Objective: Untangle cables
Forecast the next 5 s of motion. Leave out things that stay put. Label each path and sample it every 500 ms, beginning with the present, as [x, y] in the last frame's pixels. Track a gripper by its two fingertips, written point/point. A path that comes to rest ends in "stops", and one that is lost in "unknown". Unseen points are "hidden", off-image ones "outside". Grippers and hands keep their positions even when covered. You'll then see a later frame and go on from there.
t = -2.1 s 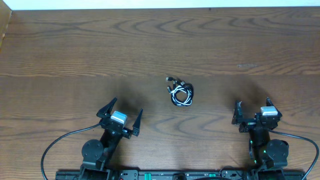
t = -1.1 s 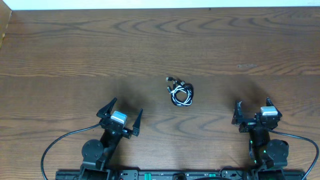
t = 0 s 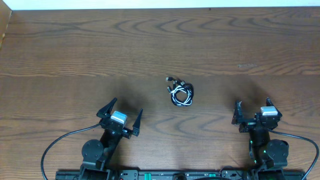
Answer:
white cable: [181, 94] [181, 94] [181, 94] [181, 94] [181, 94] [181, 94] [181, 94] [181, 94] [181, 94] [189, 96] [189, 102]
black cable: [182, 93] [182, 93] [182, 93] [182, 93] [182, 93] [182, 93] [182, 93] [182, 93] [182, 93] [189, 94] [189, 100]
robot's left gripper: [118, 99]/[142, 111] [118, 99]/[142, 111] [118, 99]/[142, 111] [118, 102]/[142, 112] [121, 98]/[143, 107] [120, 106]/[143, 108] [123, 88]/[145, 88] [150, 98]/[169, 99] [168, 98]/[185, 100] [179, 98]/[181, 98] [181, 108]/[182, 108]
robot's right gripper: [237, 101]/[265, 100] [237, 101]/[265, 99] [237, 101]/[265, 99] [235, 102]/[261, 101] [229, 102]/[254, 101] [225, 101]/[249, 99] [216, 95]/[239, 93] [216, 93]/[238, 92] [210, 94]/[231, 94] [209, 94]/[230, 94] [205, 99]/[221, 99]

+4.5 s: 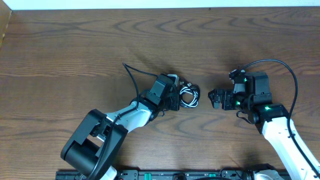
white cable: [189, 96] [189, 102] [189, 106] [186, 104] [184, 104] [184, 105] [183, 105] [183, 107] [184, 110] [186, 111] [187, 111]
black cable: [189, 94] [189, 100] [189, 104] [186, 102] [184, 102] [184, 103] [183, 103] [184, 105] [185, 110] stops
robot's left gripper: [179, 97]/[181, 98] [181, 107]/[182, 107] [181, 109]/[182, 109] [170, 101]/[179, 102] [177, 113]/[183, 112] [175, 117]/[181, 113] [177, 116]/[183, 113] [179, 115]/[180, 115] [171, 101]/[171, 101] [161, 101]/[168, 100] [178, 118]/[189, 118]
robot's right gripper: [209, 94]/[230, 94] [206, 98]/[222, 98] [195, 108]/[199, 108] [193, 104]/[193, 104] [190, 105]/[190, 105] [189, 106]/[189, 106] [189, 106]/[189, 106] [189, 107]/[189, 107] [196, 111]/[196, 111] stops

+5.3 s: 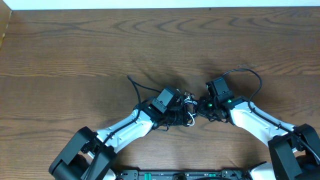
white cable: [188, 111] [189, 111] [189, 111] [190, 111] [190, 110] [190, 109] [193, 111] [183, 108] [172, 105] [171, 98] [198, 68]
black cable: [187, 110] [187, 110] [188, 110] [189, 109] [190, 109] [190, 109] [191, 113] [181, 112] [172, 109] [167, 102] [193, 66]
robot's left gripper: [179, 119]/[190, 117] [178, 113]/[187, 110] [179, 114]/[188, 110] [183, 111]/[192, 106] [187, 121]/[194, 118] [185, 116]/[186, 116] [175, 96]/[178, 93] [158, 107]/[164, 104] [150, 105]/[157, 103] [137, 93]/[144, 91] [135, 95]/[142, 93]
robot's right gripper: [198, 110]/[198, 110] [198, 111]/[198, 111] [198, 111]/[198, 111] [199, 110]/[199, 110] [199, 110]/[199, 110] [200, 112]/[200, 112] [204, 111]/[204, 111] [191, 102]/[191, 102] [177, 100]/[177, 100] [176, 93]/[176, 93] [208, 62]/[208, 62]

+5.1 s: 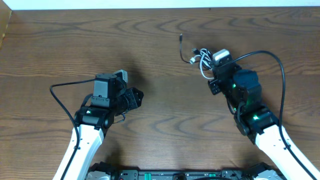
white cable: [205, 62] [190, 99] [191, 89] [192, 90] [191, 91] [184, 94] [172, 99] [171, 98] [172, 96] [174, 98] [170, 95]
black cable: [199, 57] [181, 97] [185, 91] [186, 91] [185, 92] [177, 95] [165, 100] [164, 100] [168, 99] stops
robot's left gripper: [135, 95]/[142, 93] [137, 96]/[144, 94] [138, 97]/[145, 95] [138, 97]/[145, 95] [138, 98]/[145, 96] [138, 98]/[145, 96] [142, 93]/[150, 91] [150, 89]/[156, 88] [163, 91]/[172, 95] [170, 92]/[171, 93] [168, 91]/[169, 91]
robot's right gripper: [211, 64]/[211, 64] [183, 104]/[199, 87] [203, 83]/[228, 81] [205, 83]/[223, 84] [193, 84]/[208, 79] [187, 89]/[187, 89] [176, 87]/[176, 87] [174, 85]/[174, 85] [174, 84]/[174, 84] [172, 87]/[172, 87] [175, 84]/[177, 83]

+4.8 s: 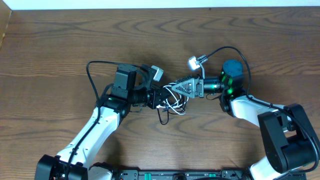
white cable: [174, 100] [163, 87] [166, 89] [167, 92] [166, 93] [165, 94] [168, 96] [164, 94] [165, 95] [169, 98] [169, 100]
black cable: [173, 103] [164, 94] [168, 96] [168, 98] [166, 98] [165, 98] [169, 101] [165, 100] [164, 102] [170, 103] [171, 104]
robot's left gripper: [170, 92]/[171, 93] [158, 85]/[159, 85] [161, 87]/[162, 86] [165, 89]/[166, 88] [159, 85]/[160, 85] [166, 89]/[166, 88] [166, 90]/[167, 90] [161, 89]/[162, 89] [157, 92]/[157, 92] [166, 95]/[167, 95] [164, 94]/[165, 94]
robot's right gripper: [173, 88]/[173, 85] [180, 84]/[187, 86] [176, 80]/[181, 79] [167, 92]/[168, 88] [168, 97]/[168, 93] [169, 99]/[168, 95] [169, 99]/[168, 95] [174, 95]/[180, 96] [187, 93]/[196, 96] [179, 90]/[185, 91] [172, 98]/[174, 97]

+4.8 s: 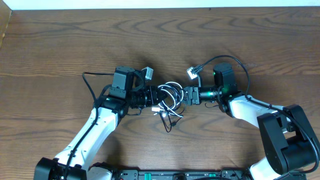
white cable: [170, 100] [168, 100] [167, 100] [166, 100] [168, 101] [175, 106] [177, 106] [176, 104] [175, 102] [175, 102] [176, 105]
black cable: [172, 104] [170, 104] [169, 104] [167, 104] [169, 105] [176, 110] [177, 110] [172, 110] [168, 111] [169, 111] [174, 110]
robot's left gripper: [166, 95]/[166, 95] [163, 93]/[163, 93] [163, 93]/[163, 93] [163, 93]/[163, 93] [166, 94]/[167, 94] [175, 98]/[176, 98] [174, 100]/[175, 100] [173, 103]/[174, 103] [164, 102]/[164, 102] [166, 101]/[167, 101] [172, 100]/[173, 101]
robot's right gripper: [172, 96]/[175, 95] [172, 100]/[174, 99] [172, 102]/[173, 100] [173, 103]/[173, 101] [172, 104]/[172, 102] [172, 106]/[171, 105] [171, 105]/[171, 105] [176, 103]/[176, 103] [189, 95]/[189, 95] [198, 81]/[203, 81] [186, 94]/[189, 92]

